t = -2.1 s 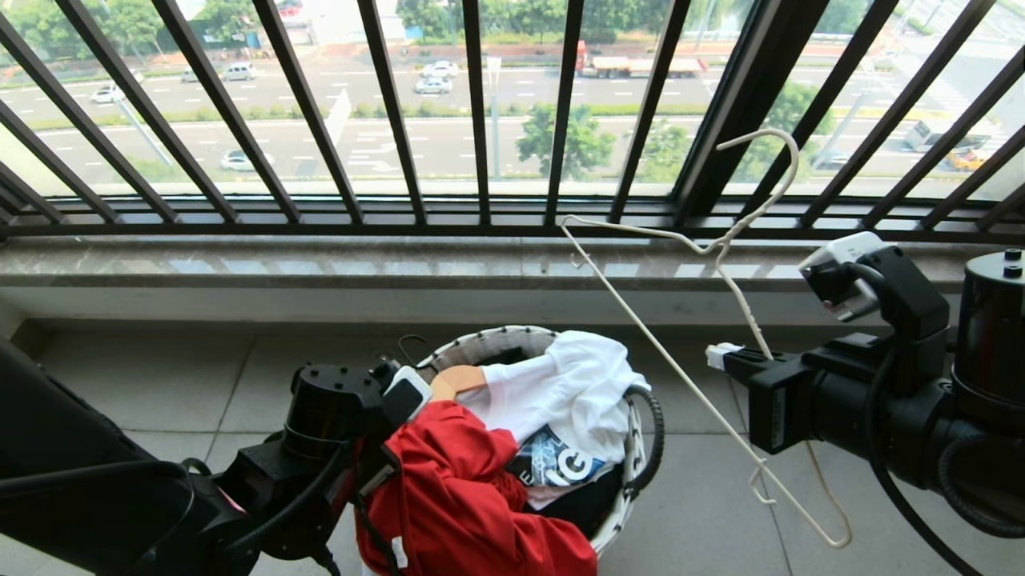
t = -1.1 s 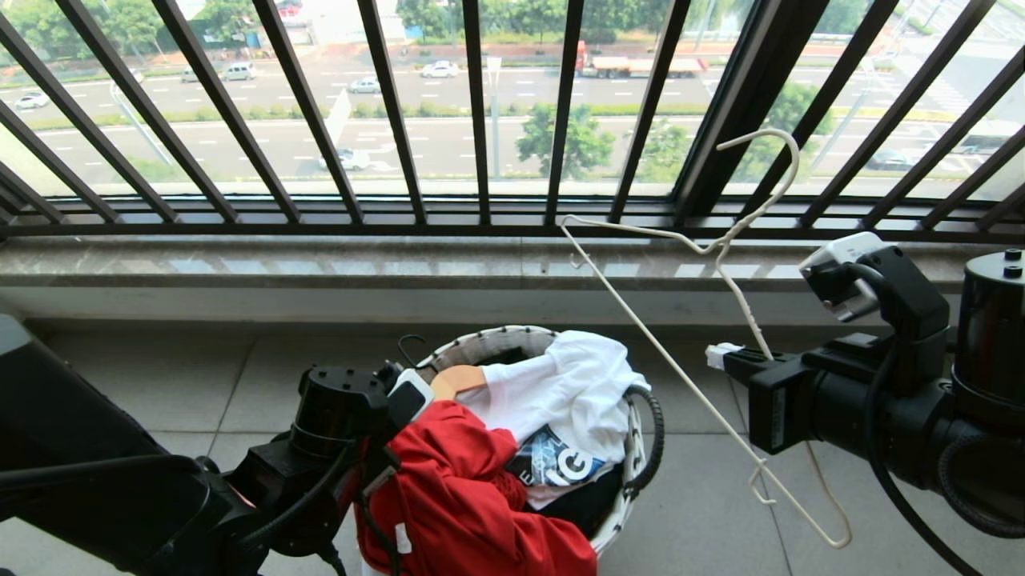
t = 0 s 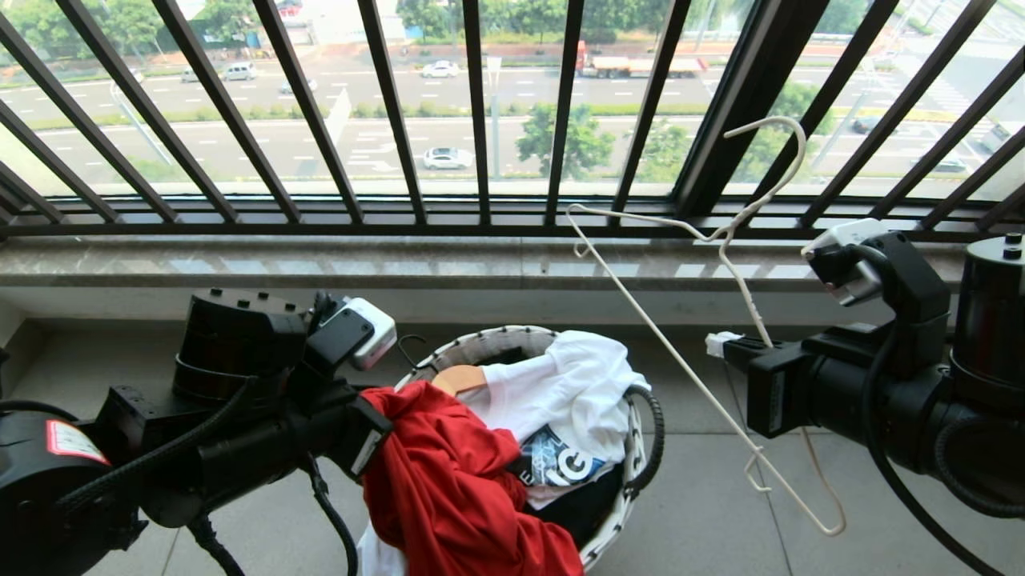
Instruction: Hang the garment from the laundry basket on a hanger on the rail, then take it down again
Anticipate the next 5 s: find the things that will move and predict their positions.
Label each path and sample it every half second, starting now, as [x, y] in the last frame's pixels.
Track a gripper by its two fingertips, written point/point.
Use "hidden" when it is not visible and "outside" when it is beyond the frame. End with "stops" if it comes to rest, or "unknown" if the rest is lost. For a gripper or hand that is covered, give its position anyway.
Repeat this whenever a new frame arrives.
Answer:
red T-shirt: [456, 498] [456, 484] [456, 482] [456, 482] [457, 484] [458, 486] [448, 490] [441, 491] [435, 483] [425, 473] [418, 466]
white wire hanger: [719, 317] [721, 311] [714, 319] [710, 326] [708, 332] [706, 336] [706, 336] [706, 338] [704, 340] [707, 346] [677, 368]
robot's left gripper: [387, 391]/[391, 393] [397, 342]/[400, 343] [394, 336]/[398, 338] [394, 333]/[398, 335] [394, 333]/[398, 334] [395, 334]/[399, 335] [395, 335]/[399, 337] [394, 336]/[398, 337] [393, 327]/[398, 328] [373, 272]/[377, 272] [366, 245]/[370, 244]
robot's right gripper: [714, 348]/[717, 347] [713, 341]/[717, 340] [709, 346]/[713, 345] [704, 354]/[708, 353] [702, 359]/[706, 358] [701, 362]/[705, 360] [701, 362]/[705, 361] [701, 364]/[705, 362] [701, 365]/[705, 364] [700, 370]/[704, 368] [708, 413]/[712, 412]

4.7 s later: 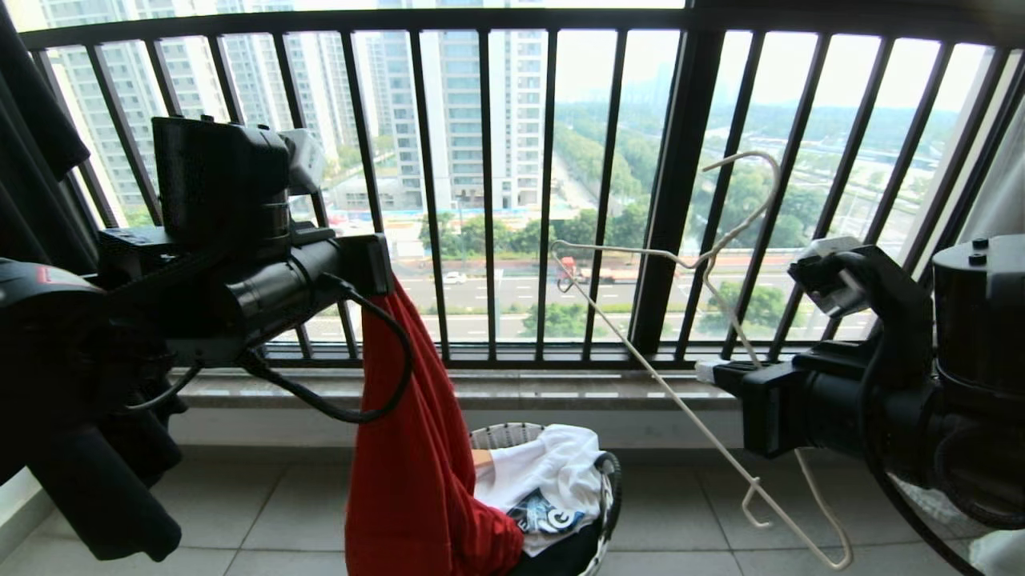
red T-shirt: [420, 470] [417, 463] [415, 456] [409, 445] [387, 422] [393, 402] [370, 386] [346, 426] [378, 442] [386, 447] [392, 426]
white wire hanger: [710, 350] [648, 384] [586, 418] [531, 449] [503, 468] [533, 434] [587, 397] [622, 385] [573, 408] [516, 414] [486, 435]
robot's left gripper: [369, 249]/[373, 249] [364, 243]/[368, 242] [380, 241]/[384, 240] [357, 198]/[362, 197] [317, 142]/[322, 140] [283, 113]/[288, 110] [260, 104]/[265, 101] [280, 131]/[285, 129] [327, 183]/[332, 181] [341, 189]/[345, 187] [352, 166]/[356, 163]
robot's right gripper: [704, 373]/[708, 372] [709, 449]/[712, 447] [674, 524]/[676, 519] [602, 542]/[605, 537] [571, 552]/[575, 548] [594, 490]/[598, 488] [625, 441]/[628, 439] [656, 432]/[659, 430] [644, 498]/[647, 494] [583, 513]/[587, 509] [536, 523]/[540, 520]

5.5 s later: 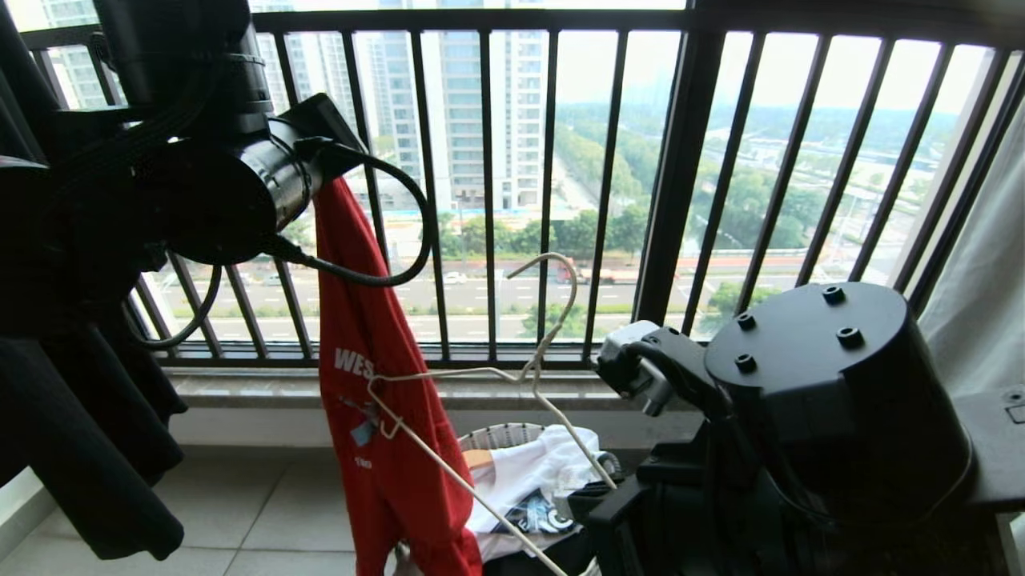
red T-shirt: [388, 408] [383, 409] [382, 409] [378, 414] [392, 437] [401, 475] [408, 499] [411, 503] stops
white wire hanger: [511, 432] [531, 426] [551, 424] [570, 419] [609, 389] [618, 385] [604, 401] [577, 425] [560, 435] [573, 408] [574, 400]
robot's left gripper: [318, 145]/[322, 143] [308, 142]/[312, 140] [297, 147]/[301, 145] [299, 149]/[303, 147] [332, 218]/[336, 217] [350, 277]/[355, 276] [371, 312]/[375, 312] [379, 323]/[383, 323] [395, 330]/[399, 329] stops
robot's right gripper: [565, 502]/[569, 499] [582, 485]/[586, 482] [610, 481]/[613, 478] [611, 460]/[614, 458] [634, 431]/[638, 429] [642, 428]/[645, 426] [661, 457]/[664, 454] [643, 511]/[646, 507] [631, 519]/[634, 514] [640, 485]/[644, 481] [633, 470]/[637, 467]

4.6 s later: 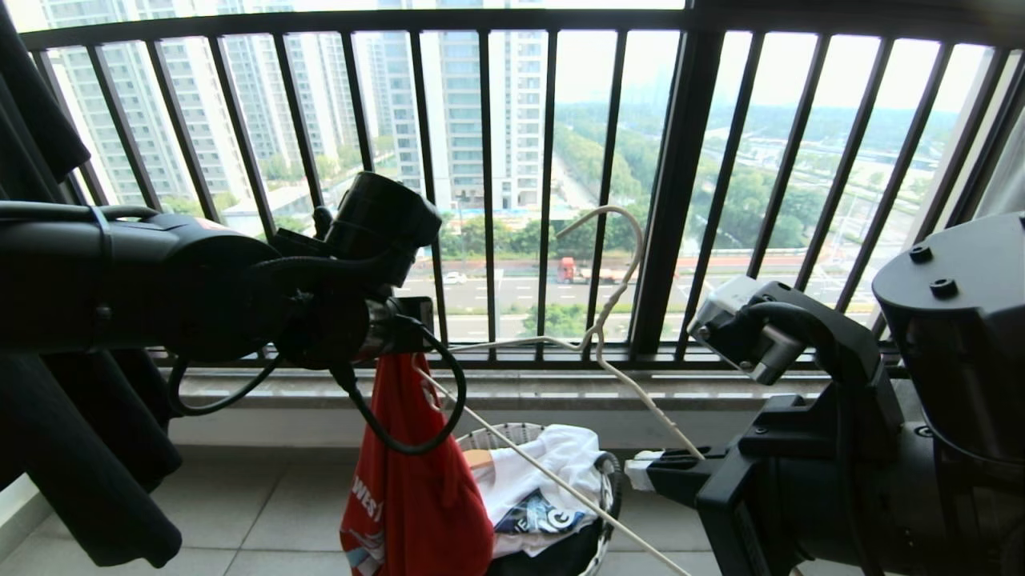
white wire hanger: [577, 402] [574, 400] [569, 402] [565, 405] [562, 405] [562, 400] [564, 404] [568, 411] [569, 423] [560, 414] [552, 404]
robot's right gripper: [638, 473]/[641, 470] [634, 471]/[638, 468] [633, 471]/[636, 467] [625, 483]/[629, 480] [628, 479]/[631, 475] [622, 464]/[626, 460] [628, 451]/[632, 448] [638, 460]/[642, 456] [641, 477]/[644, 473] [624, 458]/[627, 454] [612, 453]/[615, 449]

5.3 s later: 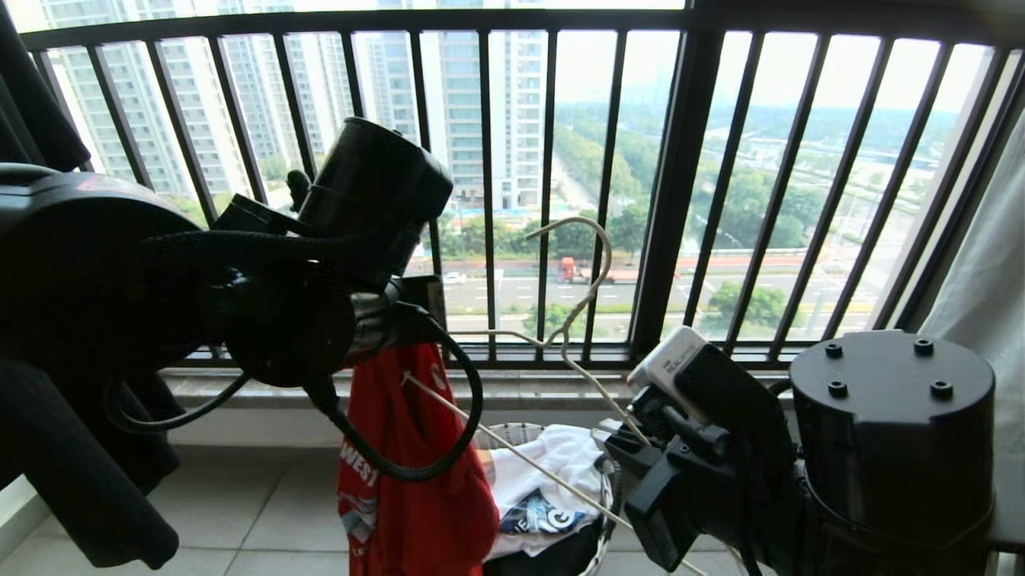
red T-shirt: [413, 472] [410, 457] [407, 446] [410, 446] [417, 449] [421, 442] [428, 442] [405, 432] [400, 429] [412, 433] [429, 441]
white wire hanger: [546, 395] [542, 397] [541, 396] [555, 385] [562, 382] [540, 399] [533, 405] [544, 392] [562, 376] [573, 366] [582, 361]
robot's left gripper: [403, 309]/[408, 308] [367, 268]/[372, 267] [344, 265]/[349, 264] [353, 267]/[358, 266] [417, 292]/[422, 291] [446, 287]/[450, 285] [362, 254]/[367, 253] [342, 250]/[347, 248] [333, 240]/[338, 239] [339, 240]/[344, 238] [417, 249]/[422, 248]
robot's right gripper: [602, 437]/[605, 434] [598, 441]/[601, 437] [605, 435]/[608, 432] [620, 416]/[624, 413] [624, 407]/[627, 404] [599, 431]/[602, 428] [597, 439]/[601, 436] [605, 432]/[609, 428] [619, 412]/[623, 409] [638, 384]/[641, 381] [625, 396]/[628, 393]

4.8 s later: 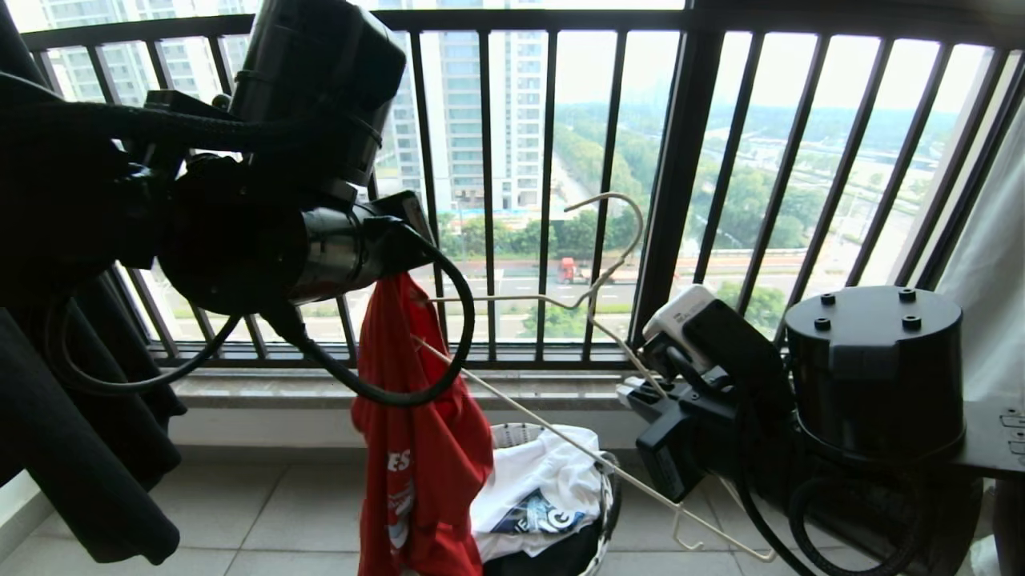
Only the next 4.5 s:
red T-shirt: [420, 435] [444, 449] [442, 451] [438, 448] [433, 440] [432, 440] [431, 446] [432, 455] [436, 461] [429, 447]
white wire hanger: [580, 360] [586, 362] [586, 361] [584, 363] [573, 373] [557, 384] [544, 391] [549, 386] [554, 384] [566, 369]
robot's left gripper: [389, 248]/[394, 246] [420, 253]/[424, 252] [415, 257]/[419, 256] [435, 255]/[439, 254] [445, 253]/[450, 252] [450, 241]/[455, 240] [424, 256]/[429, 255] [405, 266]/[410, 265] [410, 261]/[415, 261] [411, 246]/[416, 246]
robot's right gripper: [628, 392]/[631, 389] [627, 395]/[630, 392] [628, 394]/[631, 391] [625, 394]/[628, 391] [613, 409]/[616, 406] [585, 434]/[589, 431] [582, 436]/[585, 433] [583, 434]/[586, 431] [582, 435]/[585, 432] [597, 404]/[600, 401]

